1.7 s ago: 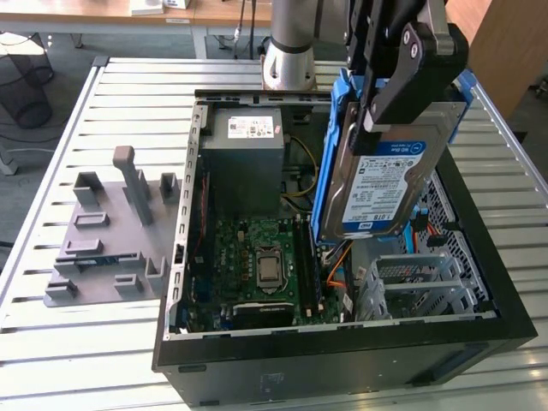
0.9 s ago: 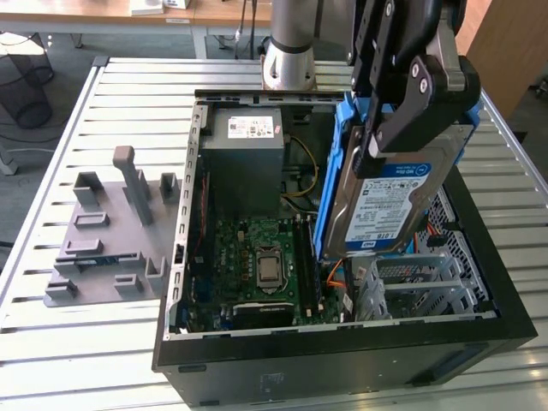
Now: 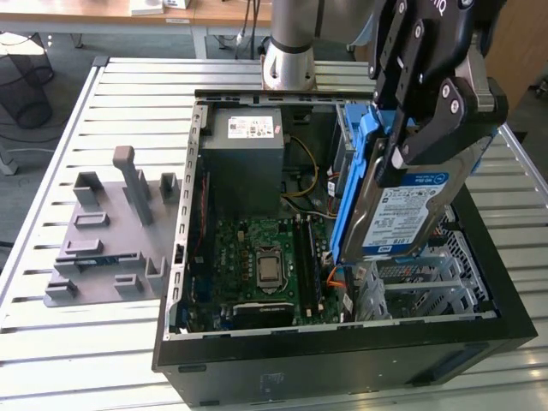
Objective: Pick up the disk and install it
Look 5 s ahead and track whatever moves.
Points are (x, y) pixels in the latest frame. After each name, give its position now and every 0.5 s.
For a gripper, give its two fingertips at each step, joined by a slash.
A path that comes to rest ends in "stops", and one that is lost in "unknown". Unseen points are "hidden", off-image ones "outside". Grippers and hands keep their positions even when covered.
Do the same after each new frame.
hard disk in blue caddy: (404, 192) (408, 199) (415, 204) (424, 206) (429, 209) (436, 212) (443, 215) (446, 217) stops
black two-finger gripper: (387, 185)/(382, 166) (392, 193)/(386, 174) (399, 199)/(393, 180) (411, 203)/(405, 184) (417, 207)/(411, 188) (425, 210)/(418, 191) (433, 212)/(426, 193) (438, 214)/(431, 196) (442, 216)/(435, 198) stops

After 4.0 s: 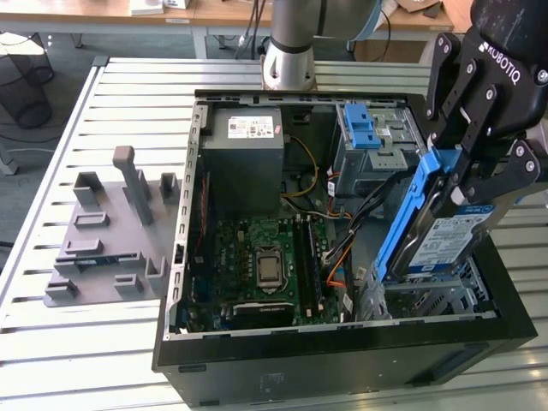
hard disk in blue caddy: (450, 218) (450, 218) (450, 218) (450, 218) (449, 219) (447, 221) (445, 224) (443, 226) stops
black two-finger gripper: (442, 216)/(435, 198) (442, 215)/(435, 197) (442, 215)/(435, 197) (442, 214)/(435, 196) (441, 216)/(434, 198) (440, 219)/(433, 201) (438, 223)/(431, 205) (435, 226)/(429, 208) (435, 227)/(428, 209) stops

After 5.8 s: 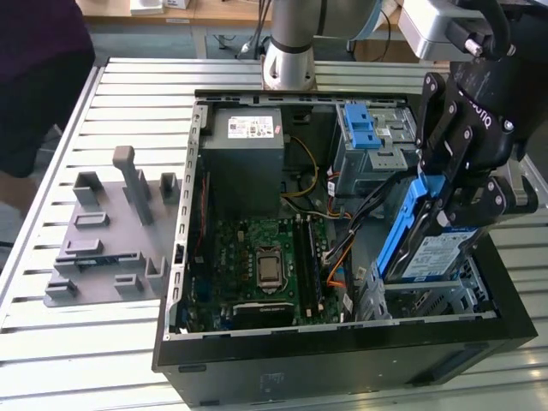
hard disk in blue caddy: (439, 234) (437, 237) (435, 240) (434, 243) (432, 246) (431, 249) (429, 252) (427, 256) (424, 260) (422, 263) (420, 266)
black two-finger gripper: (431, 235)/(425, 218) (429, 238)/(423, 222) (426, 242)/(421, 226) (425, 246)/(419, 230) (423, 249)/(417, 233) (421, 253)/(415, 237) (419, 256)/(414, 241) (416, 260)/(411, 245) (413, 265)/(408, 250) (411, 269)/(406, 254) (408, 272)/(404, 259)

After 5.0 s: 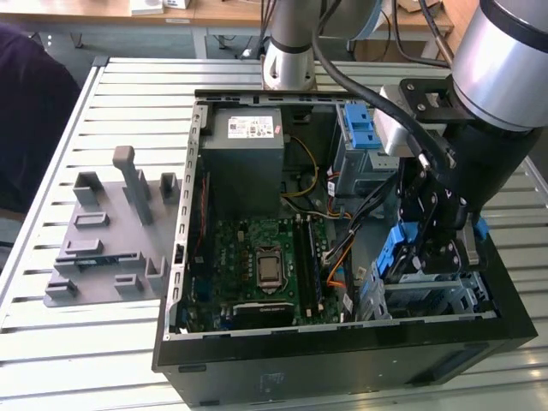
hard disk in blue caddy: (420, 266) (419, 269) (413, 279) (404, 291) stops
black two-finger gripper: (408, 272)/(404, 259) (407, 275)/(403, 261) (407, 279)/(401, 258) (408, 283)/(399, 251) (408, 283)/(399, 252) (405, 274)/(400, 260) (403, 269)/(401, 264) stops

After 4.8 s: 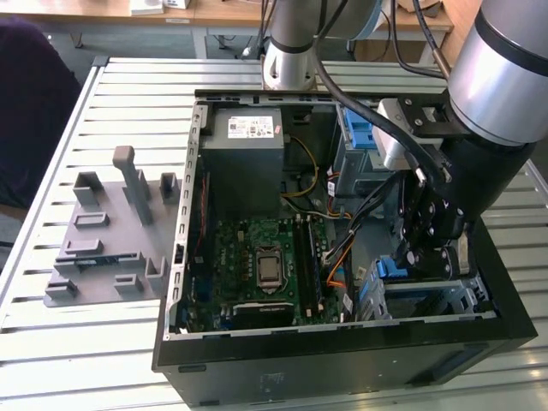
black two-finger gripper: (404, 267)/(403, 264) (405, 267)/(405, 264) (407, 266)/(406, 262) (409, 264)/(408, 260) (415, 263)/(414, 260) (421, 263)/(420, 259) (425, 261)/(424, 258) (429, 259)/(428, 256) (432, 258)/(432, 254) stops

